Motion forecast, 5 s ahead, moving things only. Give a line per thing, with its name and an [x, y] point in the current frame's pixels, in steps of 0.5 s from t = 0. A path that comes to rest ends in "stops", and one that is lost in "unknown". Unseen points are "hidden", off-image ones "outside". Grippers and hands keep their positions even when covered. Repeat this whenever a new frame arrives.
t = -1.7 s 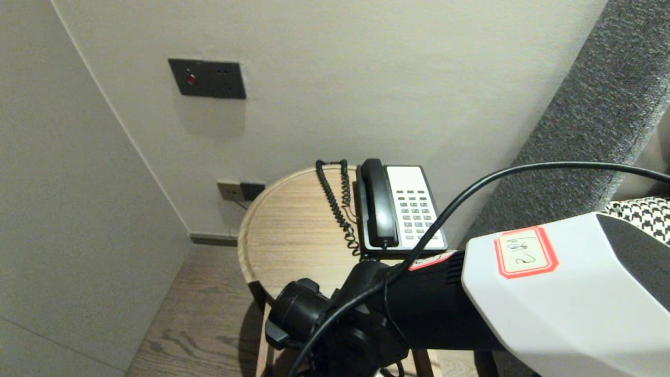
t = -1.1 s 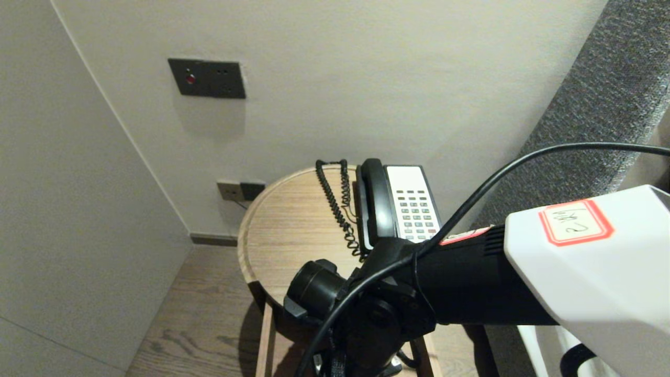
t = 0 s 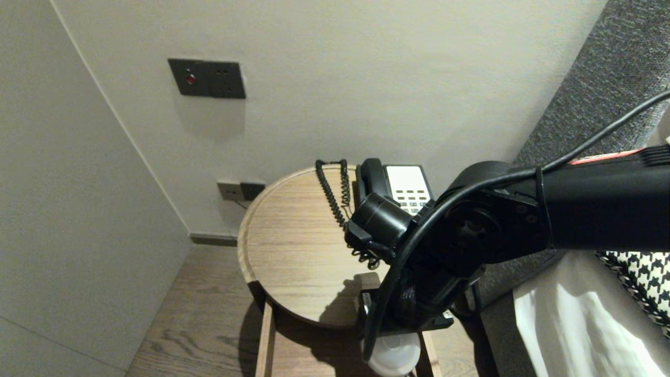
white lidded cup: [392, 349] [394, 340] [403, 322] [389, 299] [384, 301] stops
robot's right gripper: [388, 324] [396, 320] [404, 296] [387, 277] [384, 281] [382, 285] [382, 284] [382, 283] [382, 282] [389, 272] [416, 240]

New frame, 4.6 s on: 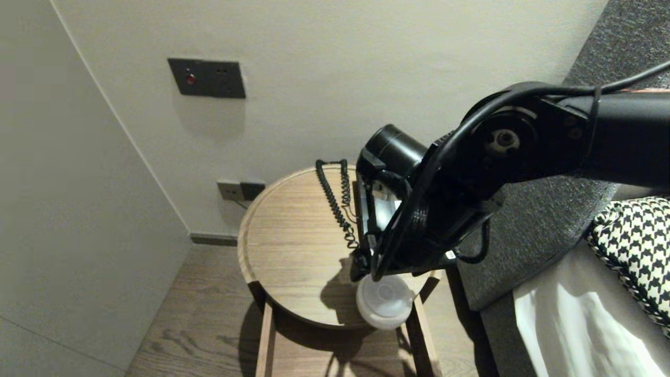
robot's right gripper: [391, 268] [429, 229] [537, 213] [624, 347] outside outside outside outside outside outside outside

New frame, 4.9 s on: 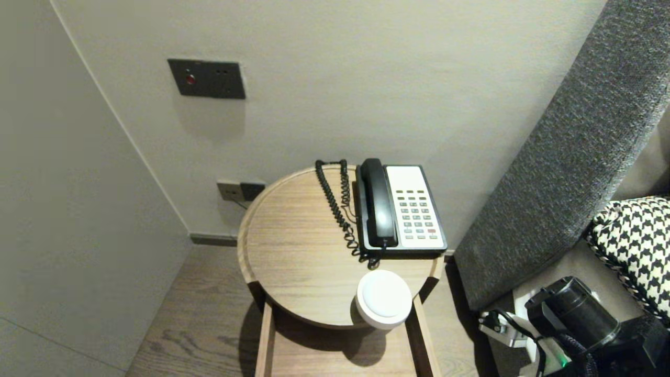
wooden nightstand drawer: [349, 361] [349, 357] [347, 338] [344, 318] [342, 298] [341, 292] stops
robot's right gripper: outside outside [456, 369] [439, 344] [427, 322] [422, 311] [425, 316] [449, 335] [500, 321] [552, 251] [642, 137]

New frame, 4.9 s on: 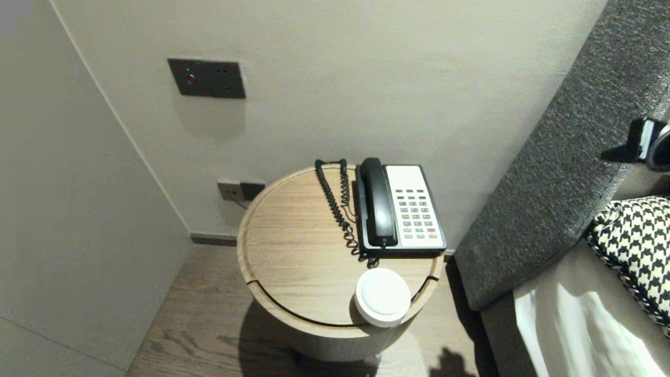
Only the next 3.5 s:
robot's right gripper: [623, 157] outside outside outside outside outside outside outside

